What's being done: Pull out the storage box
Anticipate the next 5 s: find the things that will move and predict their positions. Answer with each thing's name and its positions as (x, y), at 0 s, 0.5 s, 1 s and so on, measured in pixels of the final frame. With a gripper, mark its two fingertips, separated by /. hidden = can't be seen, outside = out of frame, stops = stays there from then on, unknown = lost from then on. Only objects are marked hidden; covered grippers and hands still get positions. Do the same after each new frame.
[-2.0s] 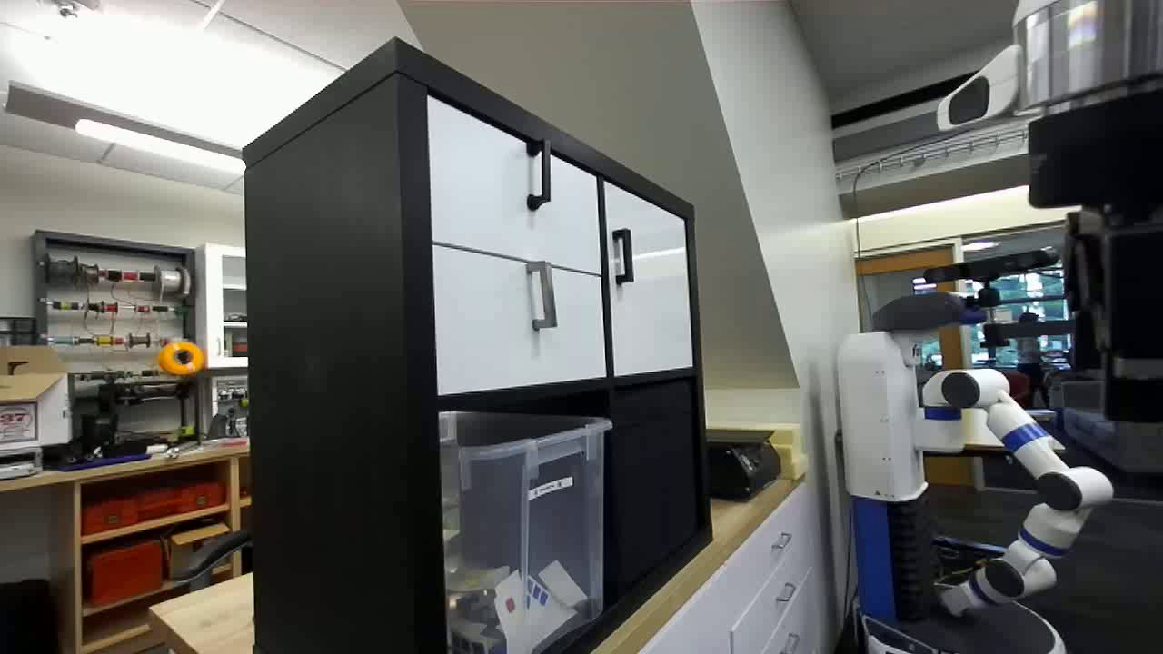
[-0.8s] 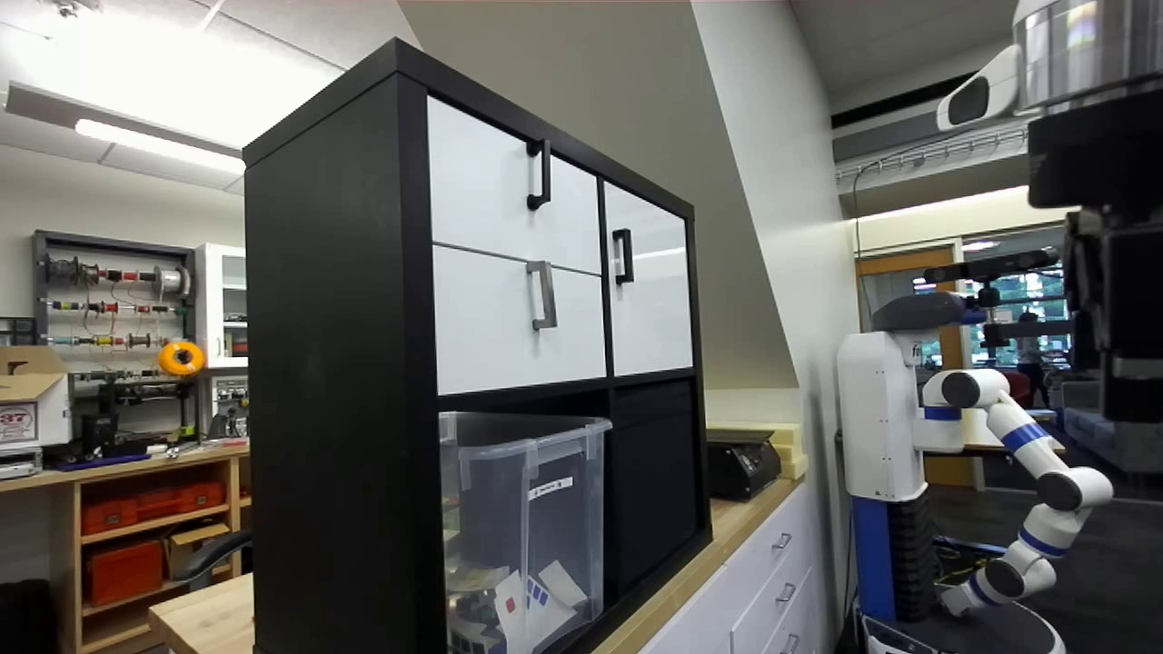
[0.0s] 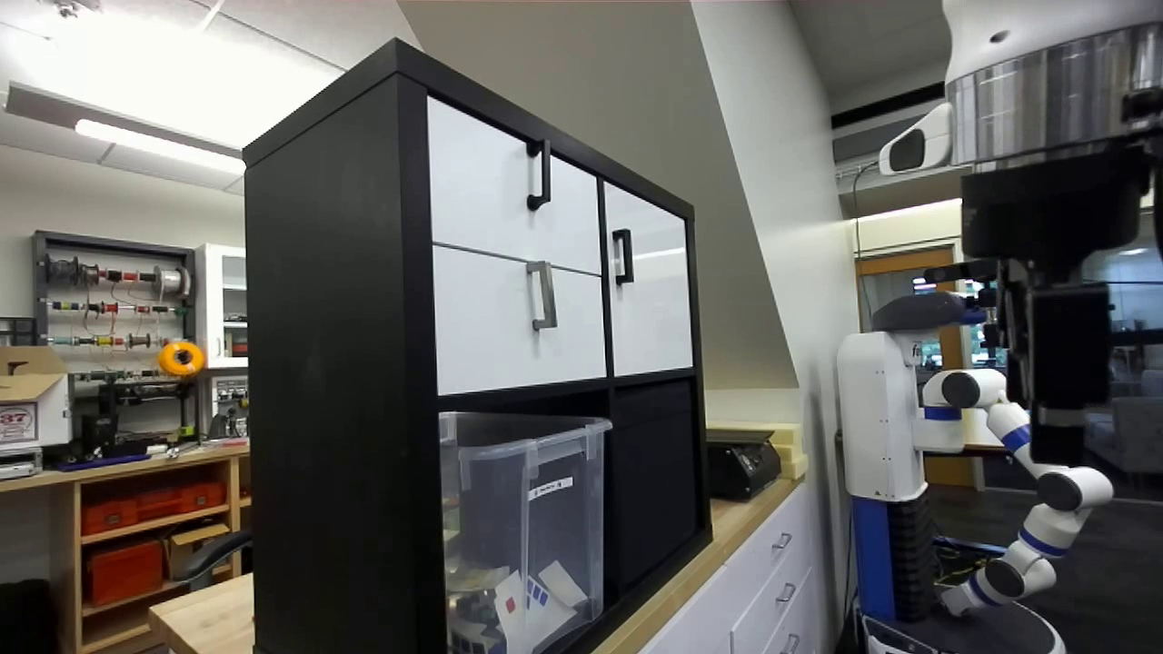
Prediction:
gripper: (1024, 400)/(1051, 456) (906, 444)/(924, 499) (790, 462)/(809, 515) (733, 460)/(753, 510) (733, 460)/(753, 510) (707, 460)/(720, 507) (670, 462)/(684, 507) (632, 455)/(644, 499) (589, 452)/(603, 501) (570, 437)/(601, 490) (555, 413)/(589, 465)

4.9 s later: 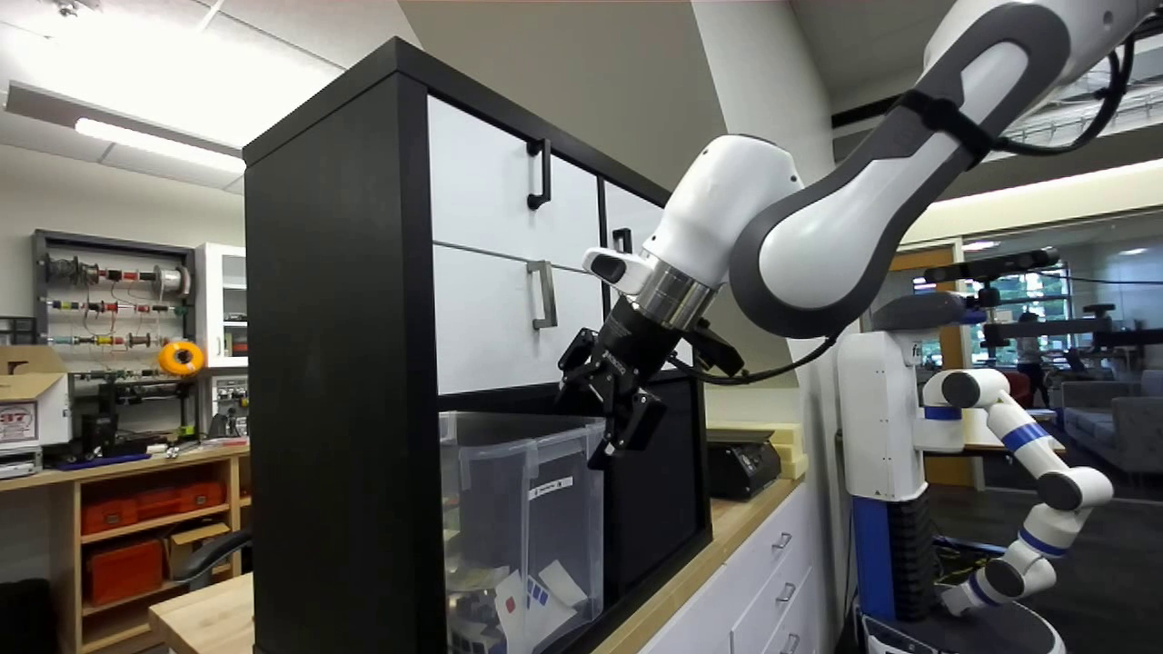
clear plastic storage box: (505, 534) (505, 534) (505, 534) (505, 534) (505, 534) (505, 534) (511, 534) (524, 542) (536, 541) (543, 539) (547, 543)
gripper: (558, 415)/(593, 466) (547, 427)/(581, 481) (521, 437)/(555, 493) (504, 435)/(538, 492) (496, 461)/(531, 518) (494, 467)/(511, 498) (503, 478)/(511, 492) (539, 488)/(546, 498) (565, 485)/(573, 495) (543, 468)/(550, 479) (560, 497)/(569, 507)

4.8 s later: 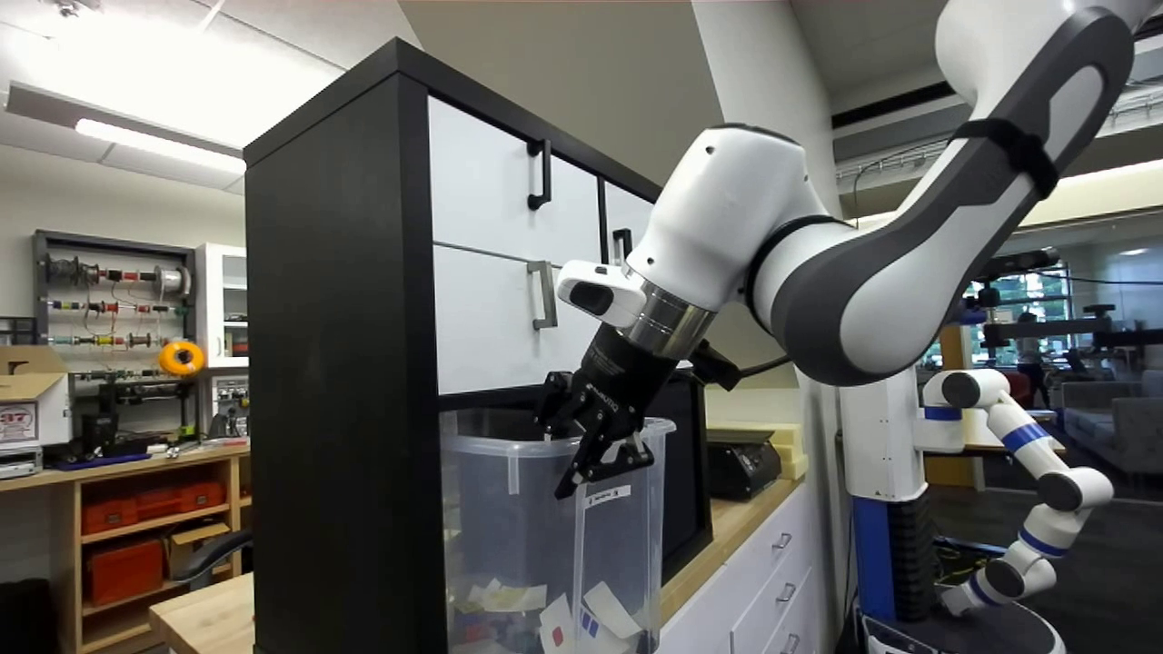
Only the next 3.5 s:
gripper: (550, 482)/(559, 492) (565, 500)/(575, 511) (580, 502)/(590, 513) (608, 502)/(620, 513) (591, 441)/(630, 482) (596, 413)/(655, 477) (628, 409)/(686, 468) (644, 370)/(678, 414)

